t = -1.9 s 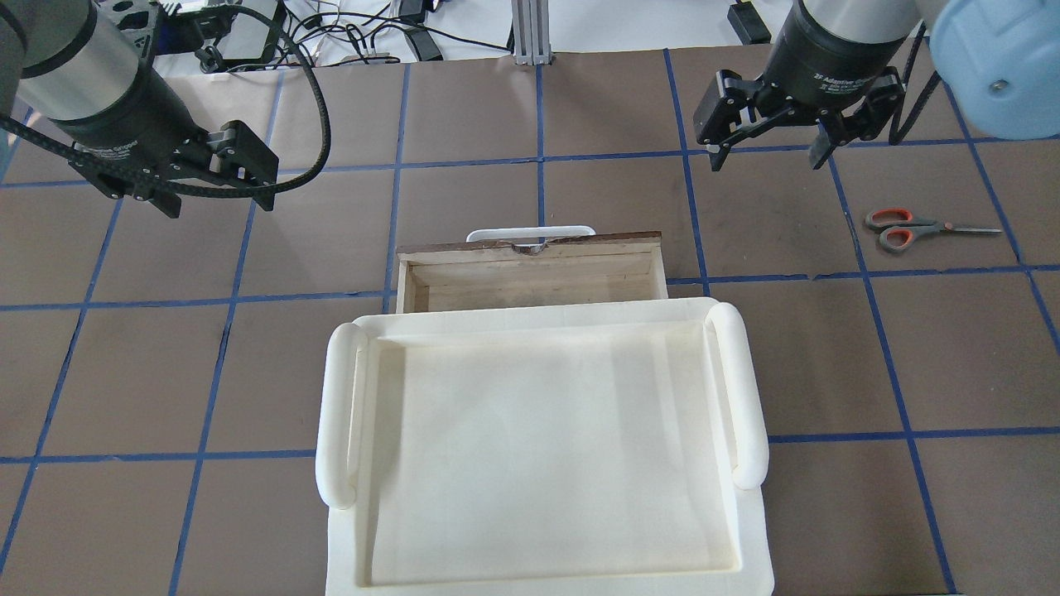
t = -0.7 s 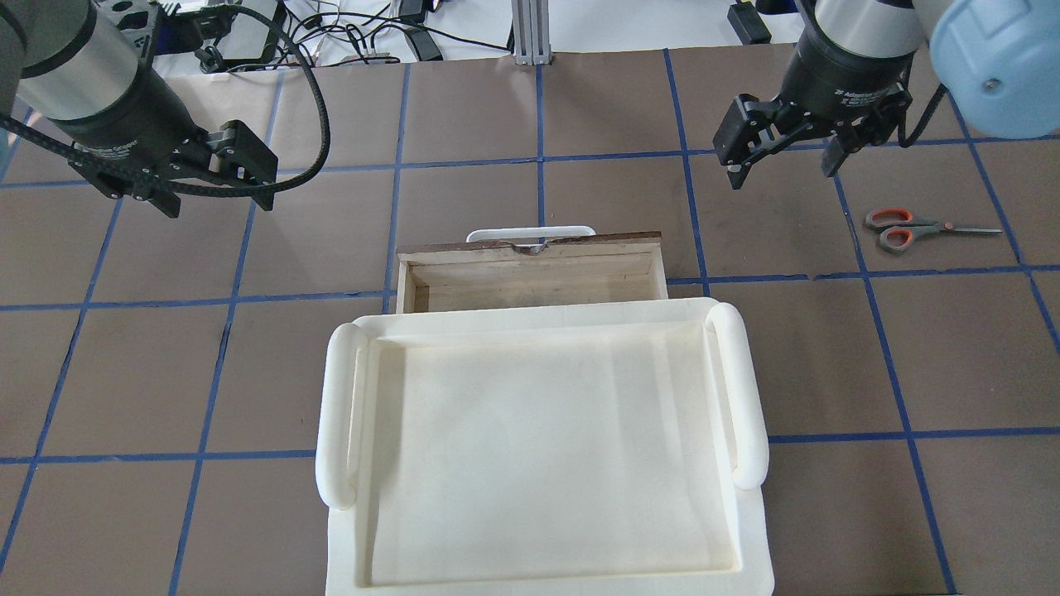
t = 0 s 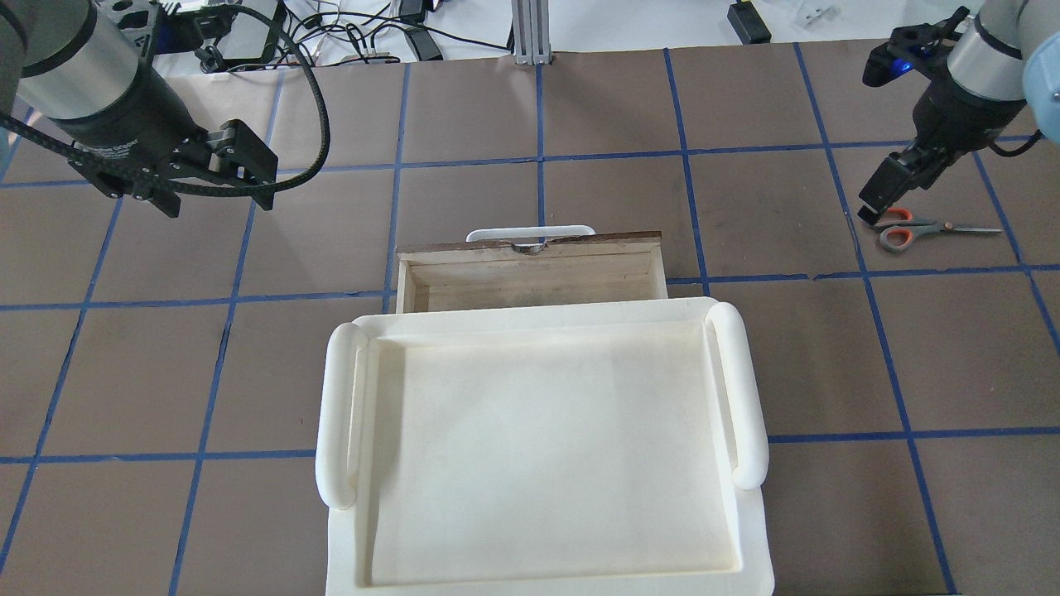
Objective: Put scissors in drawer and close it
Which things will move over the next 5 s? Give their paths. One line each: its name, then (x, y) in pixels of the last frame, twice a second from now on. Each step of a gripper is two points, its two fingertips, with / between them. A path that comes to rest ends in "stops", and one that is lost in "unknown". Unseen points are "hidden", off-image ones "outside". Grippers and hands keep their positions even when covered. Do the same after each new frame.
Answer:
orange-handled scissors: (924, 228) (924, 228) (924, 228) (924, 228) (924, 228) (924, 228) (924, 228) (925, 230) (928, 230) (941, 218) (911, 197)
robot's right gripper: (869, 217)/(920, 184) (945, 228)/(964, 183) (963, 232)/(962, 181) (953, 238)/(938, 190) (940, 241)/(924, 198) (940, 244)/(924, 201) (939, 246)/(923, 207) (940, 242)/(928, 212) (938, 235)/(932, 219) (958, 220)/(951, 203) (956, 189)/(947, 169)

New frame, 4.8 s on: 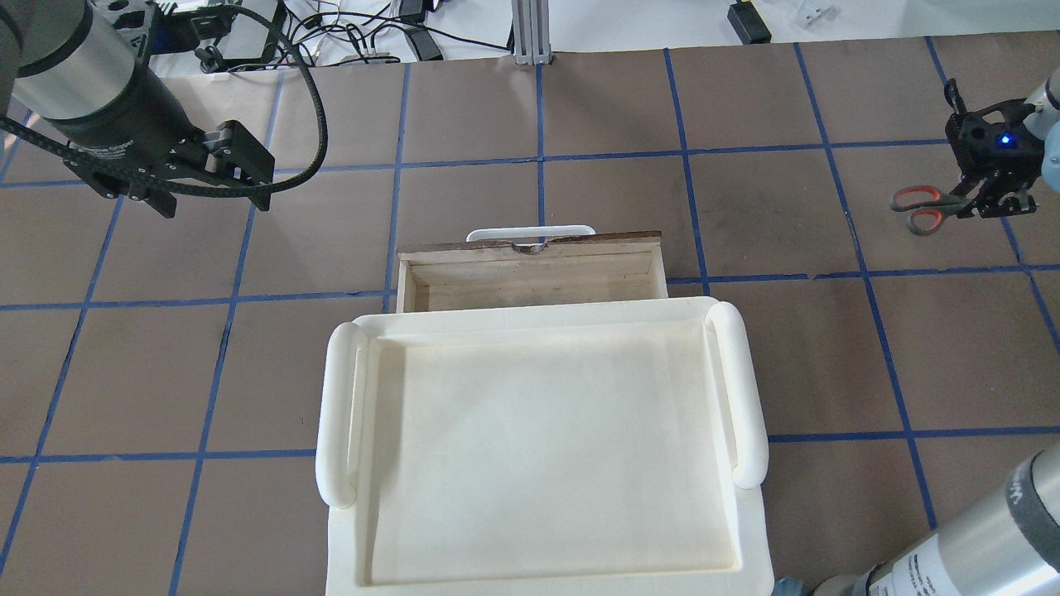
orange-handled scissors: (952, 207) (861, 186) (739, 183) (608, 218) (549, 249) (533, 271) (532, 283) (536, 295) stops
robot's left gripper: (175, 217)/(262, 210) (174, 217)/(262, 209) (174, 217)/(262, 209) (174, 218)/(261, 210) (174, 217)/(261, 209) (174, 218)/(262, 210) (173, 218)/(261, 210) (171, 217)/(259, 210) (164, 213)/(252, 207) (179, 200)/(265, 193) (264, 182)/(343, 171)
robot's right gripper: (968, 204)/(960, 186) (916, 180)/(906, 160) (752, 187)/(744, 164) (606, 228)/(603, 205) (552, 259)/(549, 236) (543, 280)/(539, 258) (544, 289)/(539, 265) (550, 294)/(540, 231) (582, 235)/(597, 163) (637, 182)/(699, 125) (764, 141)/(853, 103)

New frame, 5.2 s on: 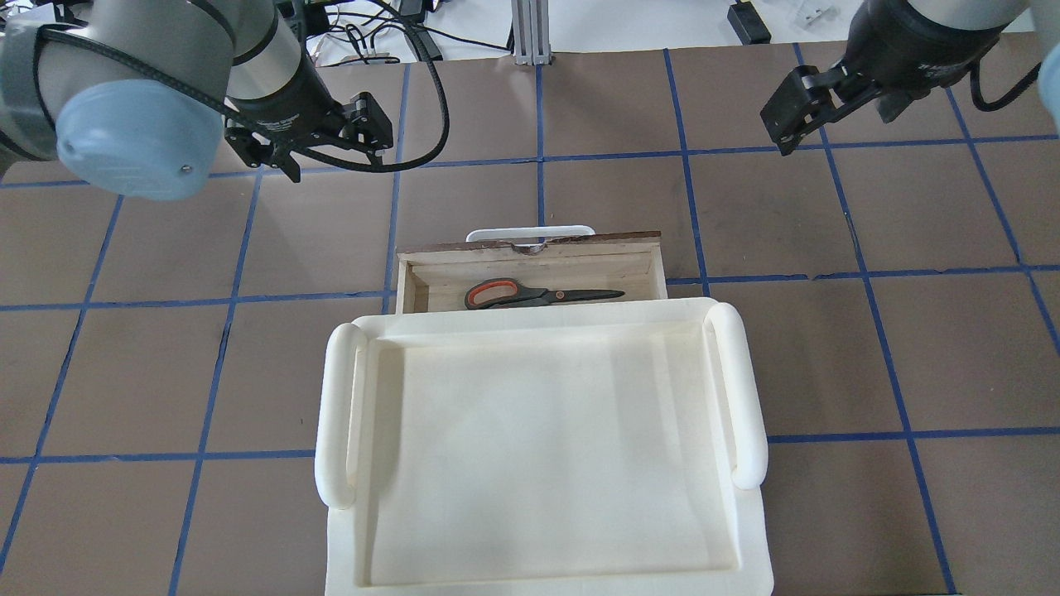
wooden drawer with white handle: (532, 288) (532, 288) (532, 288) (532, 288) (531, 291) (530, 296) (530, 303) (530, 312) (530, 321) (530, 333) (532, 343)
robot's left gripper: (301, 180)/(377, 169) (391, 193)/(459, 177) (450, 212)/(512, 193) (474, 237)/(533, 218) (475, 247)/(533, 229) (476, 251)/(536, 233) (472, 261)/(533, 244) (469, 272)/(531, 255) (469, 281)/(531, 265) (466, 296)/(529, 281) (463, 312)/(528, 298)
robot's right gripper: (783, 145)/(878, 115) (771, 169)/(867, 158) (766, 185)/(859, 178) (764, 186)/(859, 185) (764, 180)/(858, 180) (756, 175)/(849, 177) (751, 176)/(843, 177) (737, 182)/(828, 181) stops

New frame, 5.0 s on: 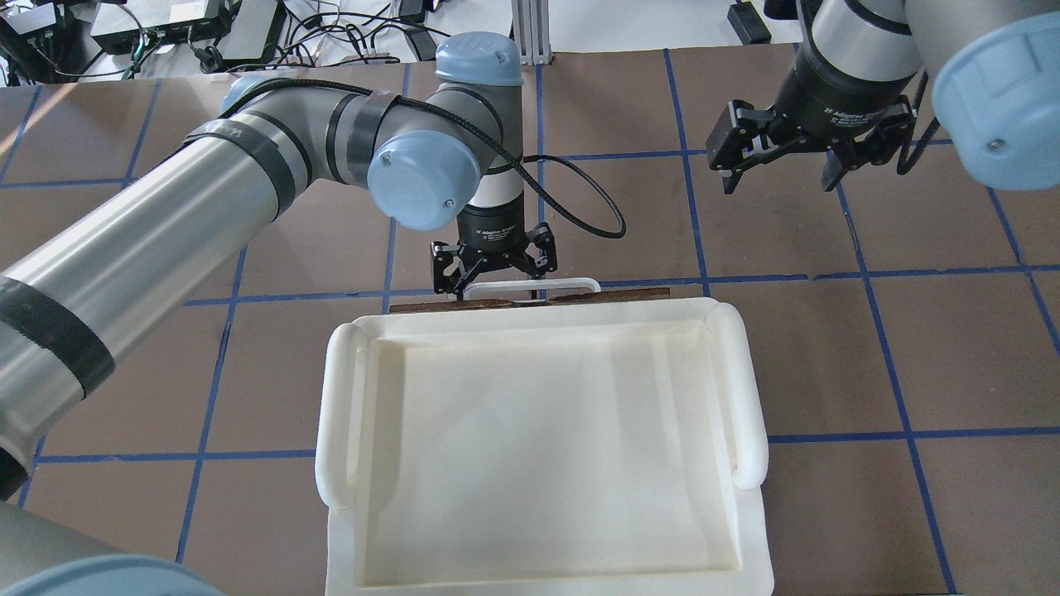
wooden drawer with white handle: (532, 344) (532, 358) (532, 368) hidden hidden hidden hidden hidden hidden hidden hidden
robot's left gripper: (463, 313)/(528, 299) (462, 327)/(528, 315) (463, 339)/(529, 328) (460, 348)/(527, 338) (463, 355)/(530, 346) (463, 338)/(531, 328) (429, 239)/(500, 231) (341, 160)/(416, 159) (233, 131)/(316, 130) (177, 167)/(261, 162) (181, 189)/(266, 177)

